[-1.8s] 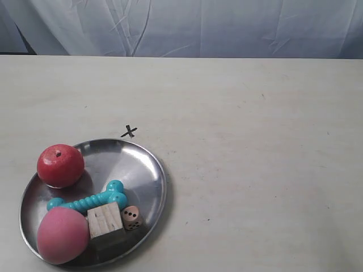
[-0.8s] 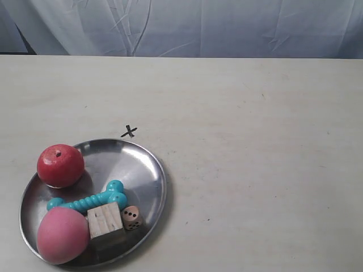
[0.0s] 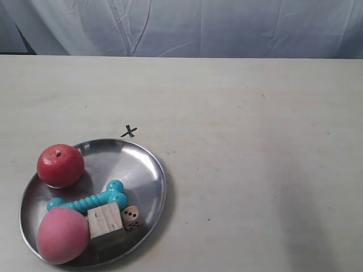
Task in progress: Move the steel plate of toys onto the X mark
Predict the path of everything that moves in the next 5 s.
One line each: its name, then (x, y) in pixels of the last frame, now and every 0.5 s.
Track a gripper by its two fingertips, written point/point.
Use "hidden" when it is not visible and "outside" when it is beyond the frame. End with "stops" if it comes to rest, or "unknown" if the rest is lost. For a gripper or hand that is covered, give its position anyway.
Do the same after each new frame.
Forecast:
robot's left gripper: outside (30, 135)/(30, 135) (14, 159)/(14, 159) (12, 185)/(12, 185) (6, 191)/(9, 190) (4, 201)/(27, 191) (12, 205)/(34, 195) (24, 200)/(45, 189) (25, 201)/(42, 193) (25, 202)/(43, 194) (25, 203)/(43, 196)
robot's right gripper: outside (291, 124)/(291, 124) (247, 163)/(247, 163) (242, 156)/(246, 156) (221, 180)/(238, 182) (220, 180)/(236, 182) (211, 183)/(226, 186) (191, 193)/(206, 196) (169, 193)/(185, 196) (140, 206)/(159, 208) (149, 208)/(155, 209)

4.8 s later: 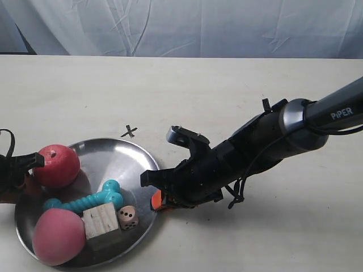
round steel plate of toys: (88, 203) (87, 205) (86, 202) (89, 190) (92, 177) (88, 170) (84, 163) (103, 142) (115, 137) (115, 135) (111, 136)
robot's left gripper: (25, 203)/(43, 194) (26, 206)/(38, 202) (27, 207)/(34, 205) (25, 196)/(32, 194) (27, 198)/(33, 196) (25, 182)/(30, 181) (18, 174)/(24, 173) (41, 137)/(46, 135) (62, 135)/(67, 134) (63, 136)/(68, 135) (59, 138)/(71, 137)
robot's right gripper: (149, 208)/(155, 209) (149, 208)/(155, 208) (149, 207)/(154, 208) (147, 180)/(151, 180) (159, 186)/(161, 186) (152, 167)/(154, 167) (148, 165)/(150, 166) (158, 128)/(159, 129) (167, 139)/(168, 139) stops

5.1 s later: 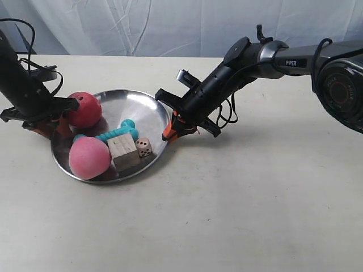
robot's left gripper: (58, 139)/(73, 137) (62, 139)/(78, 136) (54, 138)/(71, 135) (38, 127)/(56, 126) (24, 77)/(27, 77) outside outside stops
robot's right gripper: (163, 140)/(164, 140) (154, 136)/(170, 145) (154, 136)/(172, 145) (170, 141)/(189, 146) (196, 128)/(211, 128) (207, 69)/(207, 69) (260, 88)/(260, 88) (302, 91)/(302, 91) (342, 77)/(342, 77) outside outside

